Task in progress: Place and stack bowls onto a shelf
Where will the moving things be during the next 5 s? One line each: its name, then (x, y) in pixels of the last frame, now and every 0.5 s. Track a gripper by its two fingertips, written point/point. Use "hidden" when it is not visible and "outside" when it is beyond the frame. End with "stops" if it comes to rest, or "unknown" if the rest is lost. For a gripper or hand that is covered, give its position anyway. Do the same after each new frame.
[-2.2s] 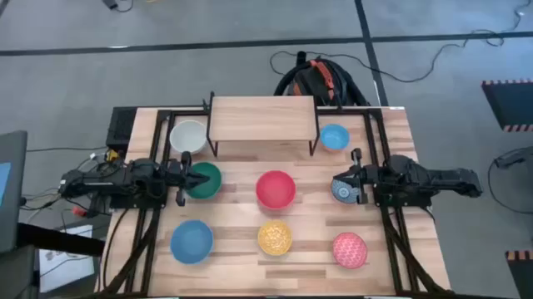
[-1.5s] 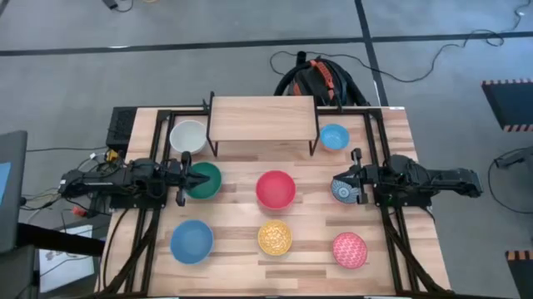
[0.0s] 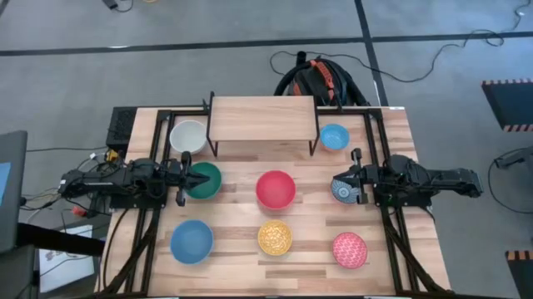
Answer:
robot's left gripper: (211, 180)/(211, 180) (211, 180)/(211, 180) (211, 175)/(211, 175) (212, 171)/(212, 173) (215, 166)/(217, 172) (207, 155)/(210, 161) (206, 159)/(208, 166) (206, 160)/(211, 165) (200, 164)/(205, 167) (196, 164)/(202, 167) (185, 166)/(191, 170)
robot's right gripper: (334, 178)/(334, 177) (334, 178)/(334, 177) (333, 170)/(333, 169) (337, 152)/(337, 152) (341, 144)/(341, 144) (331, 138)/(332, 138) (327, 145)/(329, 146) (329, 147)/(331, 146) (326, 148)/(331, 147) (318, 158)/(324, 157) (310, 162)/(315, 161)

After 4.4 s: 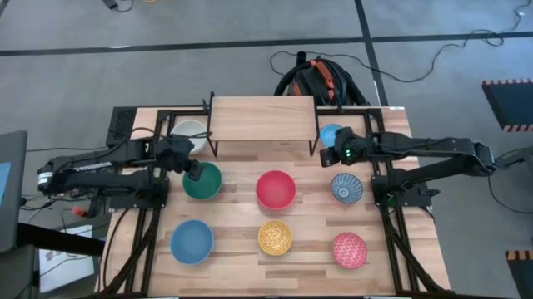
green bowl: (202, 180) (202, 180) (202, 180) (201, 181) (199, 180) (206, 165) (222, 135) (228, 118) (231, 109) stops
robot's left gripper: (199, 165)/(204, 168) (189, 164)/(194, 168) (184, 175)/(189, 179) (184, 174)/(189, 177) (188, 174)/(188, 174) (193, 155)/(193, 155) (213, 116)/(213, 116) (218, 100)/(218, 100) (221, 100)/(222, 100) (213, 85)/(219, 89) (187, 99)/(194, 103)
robot's right gripper: (322, 156)/(328, 155) (311, 162)/(316, 161) (308, 159)/(313, 158) (308, 157)/(313, 157) (308, 157)/(313, 156) (300, 157)/(303, 157) (299, 157)/(302, 156) (300, 152)/(304, 152) (303, 147)/(306, 147) (303, 146)/(306, 146) (301, 152)/(305, 151)

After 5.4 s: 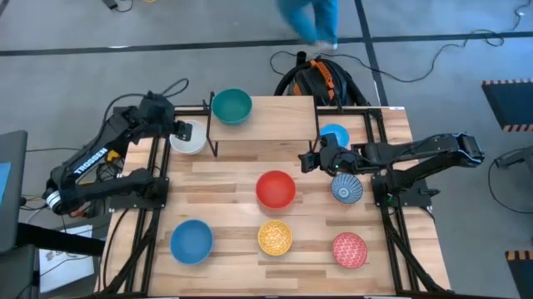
white bowl: (188, 137) (188, 137) (188, 137) (188, 137) (189, 137) (190, 138) (183, 134) (187, 126) (200, 116) (213, 110) (225, 107)
robot's left gripper: (177, 125)/(186, 127) (175, 136)/(186, 137) (172, 131)/(183, 131) (172, 145)/(181, 143) (175, 142)/(178, 142) (176, 138)/(176, 138) (172, 137)/(172, 137) (159, 110)/(159, 110) (186, 101)/(186, 101) (200, 89)/(200, 89) (212, 90)/(212, 90)
robot's right gripper: (299, 156)/(307, 154) (298, 159)/(306, 158) (301, 156)/(309, 155) (303, 147)/(311, 146) (303, 146)/(311, 145) (305, 145)/(310, 144) (289, 141)/(293, 139) (260, 120)/(268, 113) (230, 108)/(238, 98) (228, 101)/(237, 90) (241, 94)/(244, 91)

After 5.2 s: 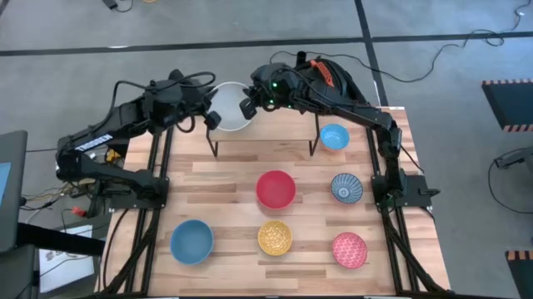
white bowl: (231, 106) (233, 86) (234, 74) (234, 92) (234, 101) (232, 106) (231, 107) stops
robot's left gripper: (215, 88)/(216, 89) (189, 63)/(201, 75) (191, 83)/(200, 96) (197, 98)/(206, 110) (199, 99)/(208, 111) (196, 98)/(205, 110) (193, 103)/(202, 114) (191, 103)/(200, 114) (191, 121)/(199, 131) (196, 141)/(203, 151) (202, 167)/(207, 177)
robot's right gripper: (245, 91)/(246, 91) (250, 77)/(250, 77) (250, 67)/(250, 67) (248, 87)/(248, 87) (248, 96)/(249, 96) (244, 91)/(248, 90) (241, 102)/(249, 99) (246, 97)/(253, 94) (244, 105)/(250, 101) (246, 135)/(252, 129) (246, 181)/(251, 172)

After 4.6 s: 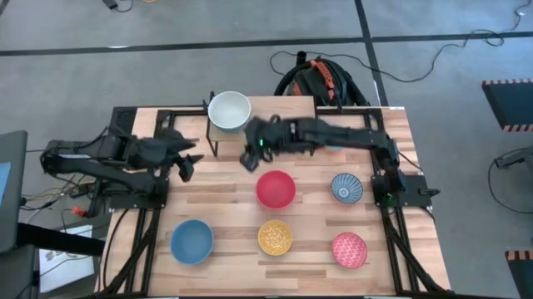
large blue bowl: (192, 242) (192, 242) (192, 242) (192, 242) (192, 242) (191, 238) (190, 235) (195, 226) (216, 179) (224, 127) (226, 113)
robot's left gripper: (198, 146)/(204, 157) (202, 169)/(207, 180) (198, 176)/(201, 188) (199, 189)/(201, 201) (192, 201)/(194, 212) (189, 214)/(190, 224) (190, 218)/(190, 220) (194, 212)/(194, 212) (211, 160)/(211, 160) (219, 104)/(219, 104) (221, 83)/(221, 83)
robot's right gripper: (247, 146)/(253, 139) (244, 189)/(250, 181) (245, 210)/(251, 204) (286, 189)/(291, 185) (298, 187)/(303, 184) (297, 188)/(302, 186) (296, 189)/(300, 186) (294, 188)/(298, 185) (294, 173)/(297, 170) (293, 166)/(296, 163) (292, 158)/(295, 157)

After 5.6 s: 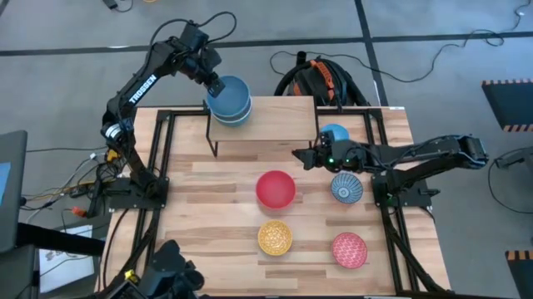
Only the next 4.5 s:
robot's left gripper: (219, 83)/(219, 83) (219, 81)/(223, 85) (219, 75)/(224, 79) (217, 69)/(221, 72) (232, 95)/(234, 100) (237, 153)/(238, 159) (234, 189)/(236, 195) (220, 178)/(224, 185) (244, 178)/(249, 187) (256, 183)/(261, 192)
robot's right gripper: (292, 152)/(296, 151) (294, 150)/(298, 149) (295, 149)/(298, 148) (295, 150)/(298, 150) (292, 163)/(295, 162) (290, 193)/(292, 189) (287, 192)/(292, 190) (293, 183)/(300, 180) (290, 189)/(299, 187) (292, 197)/(300, 195)

